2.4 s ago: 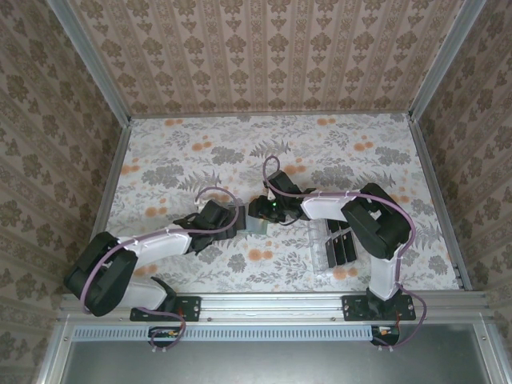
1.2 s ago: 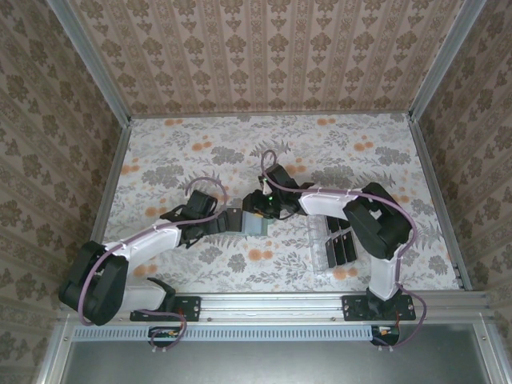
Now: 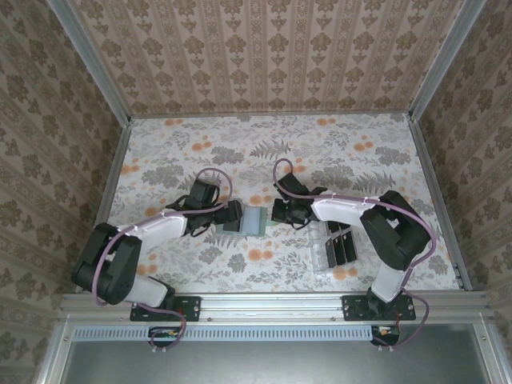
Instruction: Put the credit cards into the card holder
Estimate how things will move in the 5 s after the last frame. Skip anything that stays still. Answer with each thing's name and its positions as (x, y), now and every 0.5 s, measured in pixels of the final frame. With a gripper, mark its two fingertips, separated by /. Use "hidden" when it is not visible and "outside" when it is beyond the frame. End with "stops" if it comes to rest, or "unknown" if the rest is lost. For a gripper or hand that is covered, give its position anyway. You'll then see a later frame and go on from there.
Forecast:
robot's left gripper: (213, 215)/(237, 211) (216, 215)/(240, 210) (222, 206)/(245, 201) (244, 215)/(267, 213) (246, 216)/(268, 212) (239, 211)/(263, 209) (214, 209)/(240, 206) (207, 222)/(233, 222) (212, 223)/(237, 223) (217, 226)/(242, 229) (217, 227)/(242, 229)
robot's right gripper: (277, 216)/(278, 216) (276, 217)/(276, 217) (274, 218)/(275, 218) (272, 216)/(276, 216) (274, 205)/(283, 207) (276, 203)/(284, 206) (258, 201)/(262, 202) (251, 208)/(254, 209) (256, 214)/(258, 214) stops

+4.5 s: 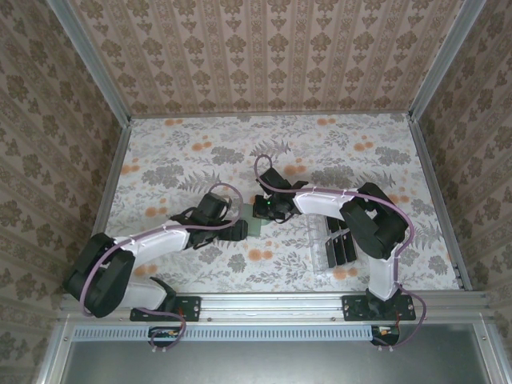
robot's left gripper: (217, 226)/(243, 229) (217, 227)/(242, 229) (216, 226)/(242, 228) (216, 226)/(242, 228) (216, 226)/(242, 228) (216, 226)/(242, 228) (216, 226)/(242, 228) (216, 226)/(242, 228) (216, 226)/(242, 228) (216, 226)/(242, 227) (199, 226)/(225, 220)
robot's right gripper: (256, 214)/(258, 214) (256, 212)/(259, 213) (267, 209)/(276, 210) (270, 214)/(277, 215) (273, 216)/(274, 216) (264, 215)/(264, 215) (255, 216)/(256, 217) (251, 212)/(251, 213) (248, 213)/(249, 213) stops

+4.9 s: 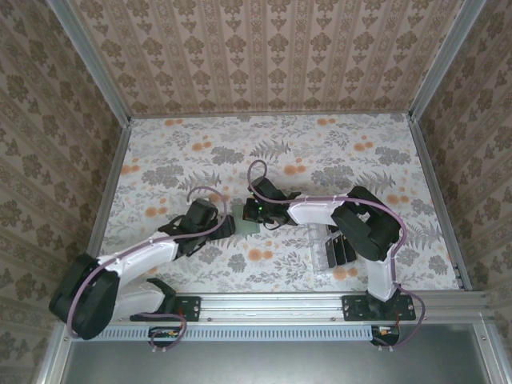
robot's left gripper: (203, 228)/(229, 223) (197, 228)/(223, 222) (198, 228)/(224, 223) (194, 228)/(221, 222) (192, 220)/(218, 213) (174, 195)/(201, 186) (147, 170)/(178, 163) (135, 186)/(165, 180) (151, 185)/(179, 183) stops
robot's right gripper: (246, 215)/(247, 215) (246, 215)/(247, 215) (244, 221)/(244, 221) (245, 223)/(246, 223) (237, 225)/(252, 221) (239, 188)/(268, 185) (343, 147)/(370, 160) (369, 167)/(398, 179) (367, 176)/(396, 185) (359, 176)/(386, 183) (345, 174)/(373, 175)

